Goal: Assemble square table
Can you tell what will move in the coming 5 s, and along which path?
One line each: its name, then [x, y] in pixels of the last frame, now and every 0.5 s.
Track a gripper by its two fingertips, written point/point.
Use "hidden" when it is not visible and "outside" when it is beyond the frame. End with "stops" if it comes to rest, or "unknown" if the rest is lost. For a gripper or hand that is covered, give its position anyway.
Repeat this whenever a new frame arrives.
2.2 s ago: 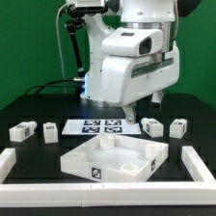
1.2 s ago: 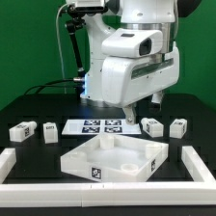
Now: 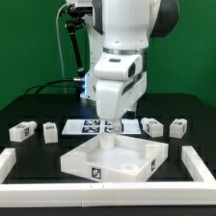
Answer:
white square tabletop: [115, 158] [114, 159] [113, 159] [112, 160] [113, 161] [127, 162] [137, 163] [143, 164] [149, 165] [151, 165] [151, 165]
gripper: [120, 135]/[130, 123] [126, 153]/[136, 139] [128, 151]/[135, 142] [131, 147]/[132, 145] [131, 147]/[132, 145] [149, 147]/[149, 146] [147, 147]/[148, 146] [148, 150]/[147, 149] [148, 151]/[148, 148] [149, 157]/[146, 142] [148, 154]/[146, 139]

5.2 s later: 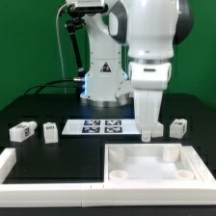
gripper: [147, 138]/[148, 126] [148, 129]/[158, 119] [150, 123]/[174, 117] [154, 120]/[184, 119] [160, 120]/[188, 123] [161, 120]/[189, 123] [162, 122]/[189, 125] [167, 123]/[194, 127] [169, 125]/[195, 130] [171, 125]/[189, 129] [174, 126]/[186, 128]

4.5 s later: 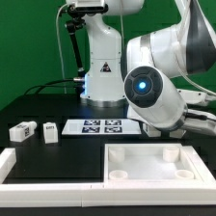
white table leg: [178, 128] [180, 128] [179, 123] [171, 101] [170, 92] [168, 84] [182, 91] [194, 101] [177, 104] [182, 112] [187, 142]
gripper: [171, 125]/[189, 129] [174, 126]/[186, 128] [174, 125]/[185, 127] [163, 90]/[175, 91] [160, 83]/[173, 83] [161, 75]/[175, 75] [173, 80]/[190, 79] [183, 89]/[199, 87] [167, 89]/[185, 88] [175, 100]/[193, 98] [179, 129]/[197, 128]

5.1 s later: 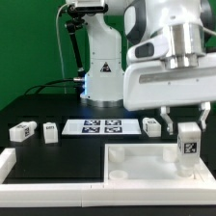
white table leg: [188, 148] [189, 150] [188, 150] [188, 148] [190, 148] [190, 149] [188, 149] [186, 155] stops
gripper: [179, 134]/[196, 132] [179, 135]/[196, 133] [178, 135]/[196, 133] [179, 134]/[196, 132] [180, 133]/[197, 131] [179, 134]/[196, 132] [177, 135]/[194, 133] [175, 141]/[192, 140] [168, 143]/[199, 140] [165, 144]/[202, 139] [166, 145]/[205, 141]

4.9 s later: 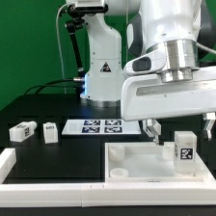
white square tabletop: [151, 164] [151, 164] [150, 164] [144, 163] [149, 164] [150, 165] [151, 165] stops
white table leg: [185, 155] [185, 155] [182, 155] [176, 155] [184, 156] [185, 157] [186, 157] stops
gripper: [165, 145]/[203, 141] [157, 146]/[196, 144] [158, 146]/[192, 145] [168, 145]/[186, 146] [176, 144]/[191, 148] [181, 145]/[188, 151] [180, 143]/[206, 149] [171, 146]/[210, 149] [170, 149]/[207, 147] [177, 148]/[196, 149] [178, 146]/[191, 151]

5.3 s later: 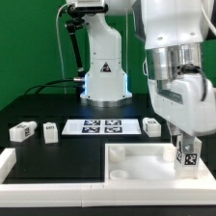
gripper: [179, 147]/[185, 152] [175, 144]/[198, 153] [170, 147]/[207, 152] [170, 151]/[207, 153] [178, 151]/[195, 154] [183, 150]/[191, 155] [186, 149]/[191, 157] [174, 150]/[203, 158] [167, 154]/[206, 155] [173, 154]/[196, 155] [177, 152]/[191, 156]

